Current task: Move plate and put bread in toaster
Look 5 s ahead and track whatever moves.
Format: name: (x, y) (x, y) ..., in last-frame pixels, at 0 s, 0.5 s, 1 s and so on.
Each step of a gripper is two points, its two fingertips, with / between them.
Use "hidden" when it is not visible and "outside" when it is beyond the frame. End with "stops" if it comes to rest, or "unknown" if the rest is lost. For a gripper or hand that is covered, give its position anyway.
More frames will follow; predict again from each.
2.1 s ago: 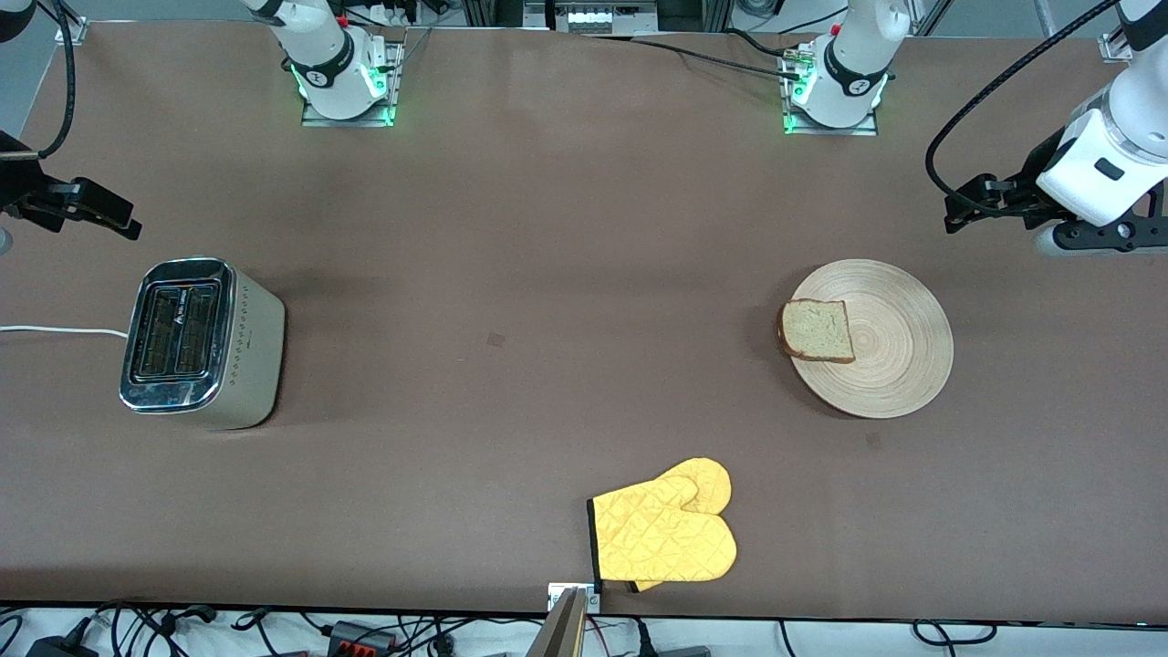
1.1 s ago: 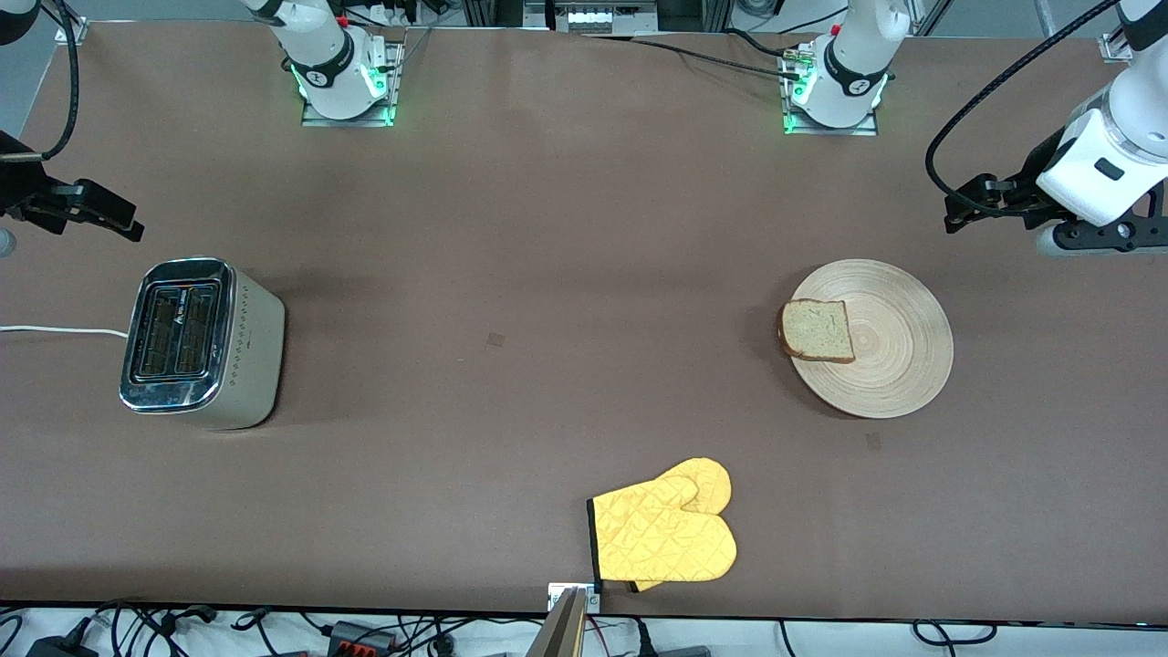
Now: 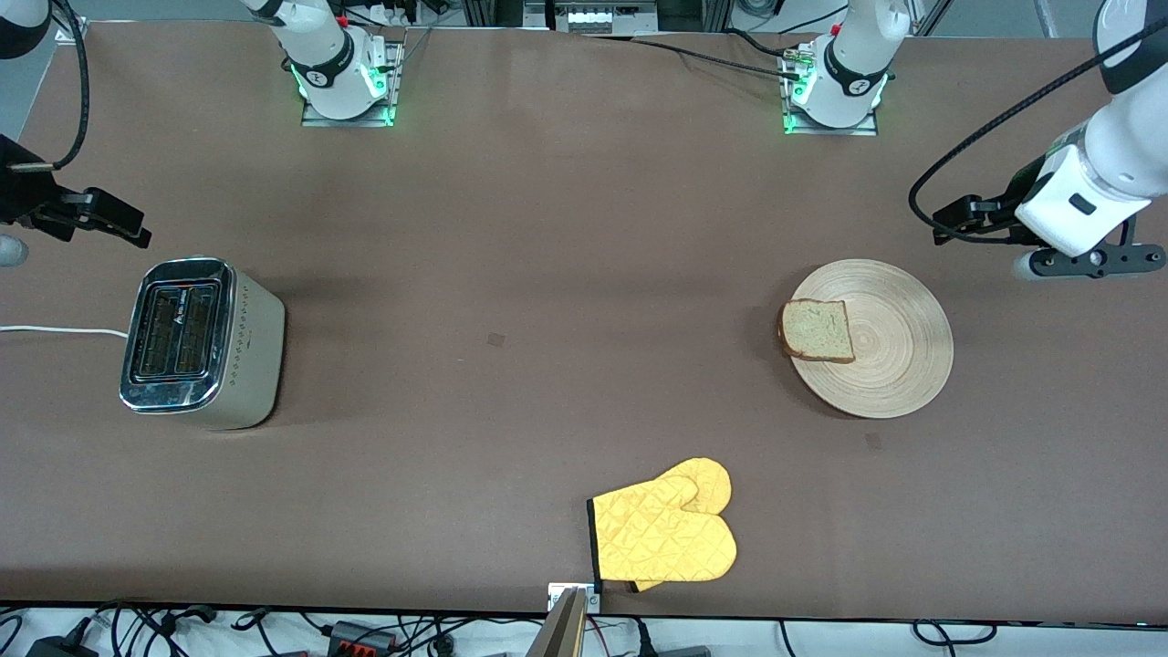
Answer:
round wooden plate: (871, 338) (871, 338) (871, 338) (871, 338) (871, 338) (871, 338) (871, 338) (870, 338) (861, 341) (816, 360) (740, 366)
slice of bread: (816, 330) (816, 330) (816, 330) (816, 330) (816, 330) (816, 330) (816, 330) (816, 330) (808, 332) (762, 351) (685, 358)
robot's left gripper: (939, 237)/(1008, 234) (962, 258)/(1029, 253) (1007, 269)/(1070, 270) (1040, 278)/(1080, 283) (1020, 302)/(1025, 315) (979, 314)/(975, 326) (946, 318)/(944, 325) (924, 320)/(924, 323) (920, 321)/(920, 322) (908, 334)/(908, 335) (785, 358)/(786, 358)
robot's right gripper: (75, 235)/(144, 241) (93, 240)/(162, 244) (147, 249)/(215, 247) (195, 265)/(263, 258) (247, 284)/(311, 273) (249, 287)/(312, 276) (250, 289)/(314, 277) (249, 289)/(313, 278) (247, 289)/(311, 279) (247, 290)/(311, 279) (274, 300)/(335, 289)

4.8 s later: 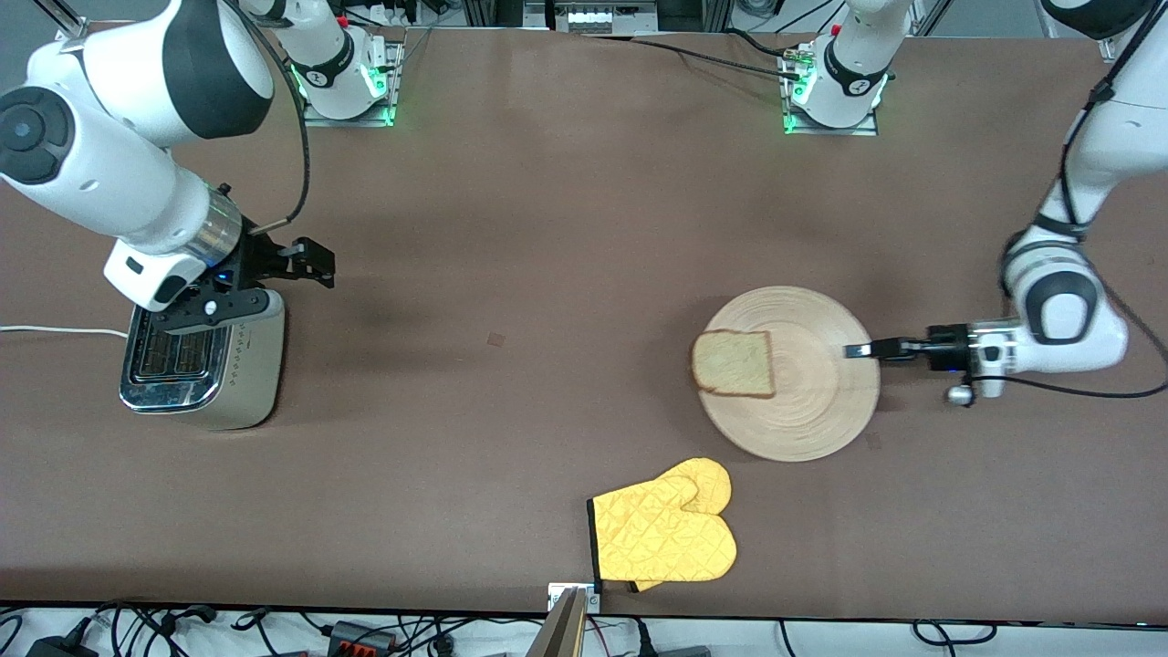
round wooden plate: (788, 372) (663, 357) (573, 341) (558, 332) stops
slice of bread: (734, 363) (610, 351) (521, 336) (507, 325) (507, 325) (507, 325) (507, 325) (511, 326) (516, 328) (516, 330) (507, 332)
robot's left gripper: (844, 353)/(845, 353) (711, 346)/(712, 346) (615, 308)/(617, 308) (613, 308)/(627, 311) (651, 333)/(666, 337) (734, 332)/(743, 348) (855, 323)/(868, 343) (898, 328)/(937, 341) (844, 335)/(897, 350) (899, 326)/(968, 338) (949, 268)/(1021, 270)
robot's right gripper: (264, 294)/(327, 283) (294, 304)/(354, 292) (335, 311)/(388, 300) (371, 311)/(419, 312) (405, 316)/(447, 322) (445, 320)/(484, 328) (455, 320)/(492, 328) (474, 321)/(493, 323) (476, 324)/(488, 325) (477, 327)/(485, 327) (469, 331)/(476, 331)

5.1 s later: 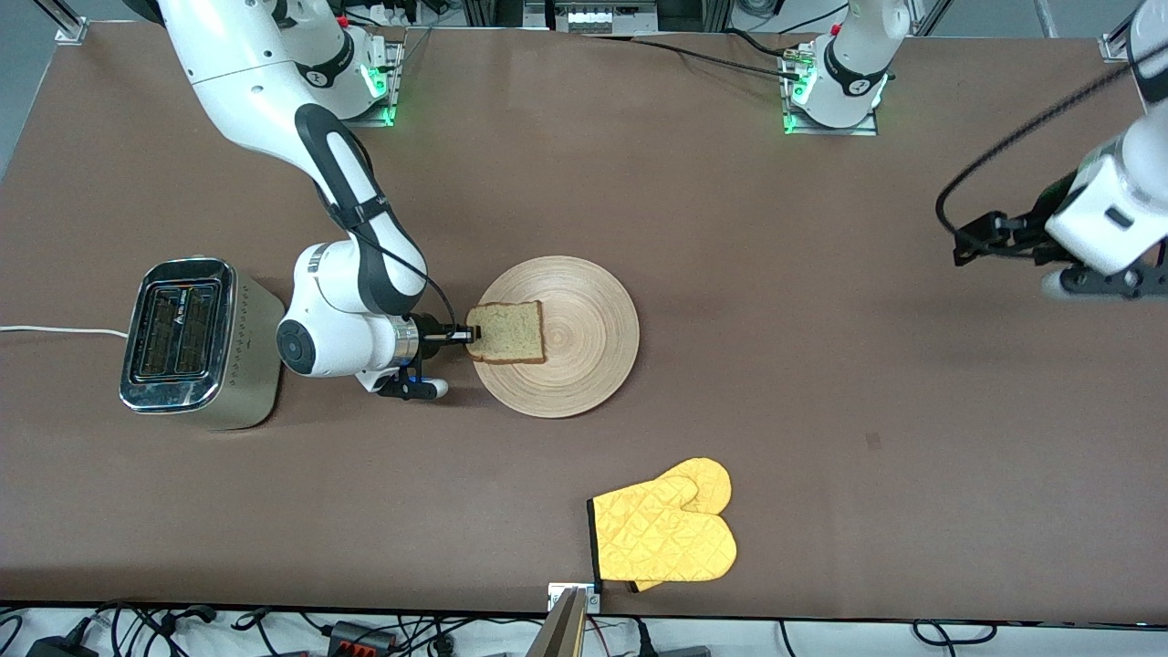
slice of bread: (506, 332) (499, 335) (493, 338) (489, 340) (490, 341) (487, 341) (416, 340) (346, 339) (274, 337) (174, 319) (154, 310)
robot's left gripper: (957, 260)/(1030, 260) (972, 227)/(1047, 224) (975, 231)/(1050, 229) (978, 246)/(1053, 243) (979, 244)/(1054, 241) (967, 243)/(1042, 242) (967, 244)/(1042, 243) (973, 244)/(1048, 242) stops
robot's right gripper: (468, 331)/(475, 331) (466, 338)/(474, 338) (446, 345)/(455, 343) (448, 345)/(456, 342) (448, 345)/(457, 342) (448, 349)/(457, 346) (447, 353)/(452, 352) (392, 360)/(396, 359) (235, 322)/(241, 322) (133, 299)/(140, 299) (116, 296)/(123, 297)

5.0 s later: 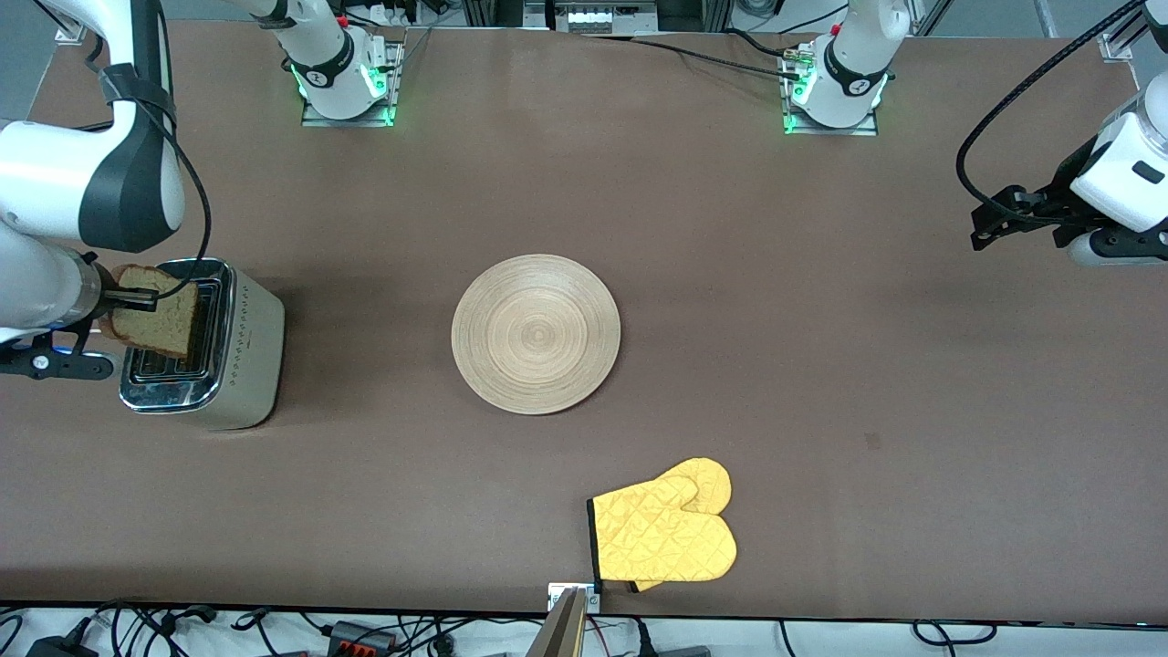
slice of bread: (153, 310) (164, 316) (169, 322) (172, 328) (175, 331) stops
robot's right gripper: (117, 296)/(124, 297) (131, 304)/(137, 304) (136, 312)/(143, 313) (140, 317)/(147, 318) (132, 322)/(163, 325) (104, 325)/(180, 332) (104, 324)/(171, 332) (102, 321)/(171, 328) (56, 321)/(124, 328) (47, 311)/(120, 314) (78, 266)/(147, 269)

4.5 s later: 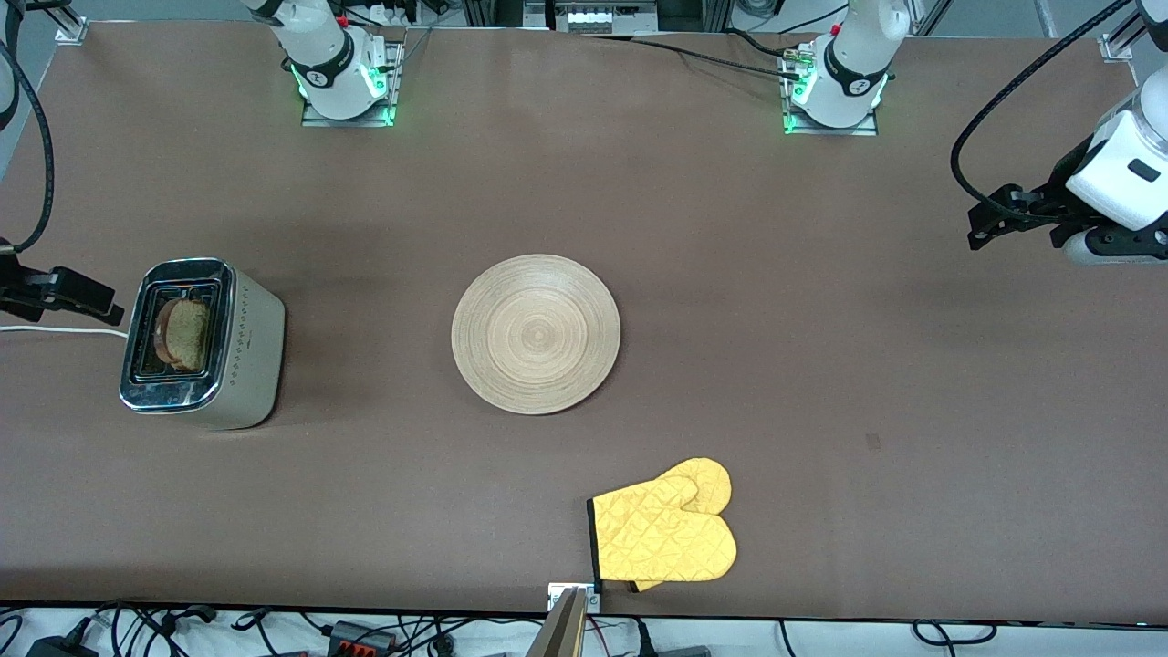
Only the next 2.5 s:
robot's right gripper: (45, 313)/(118, 316) (76, 269)/(145, 272) (81, 252)/(150, 254) (84, 240)/(152, 243) stops

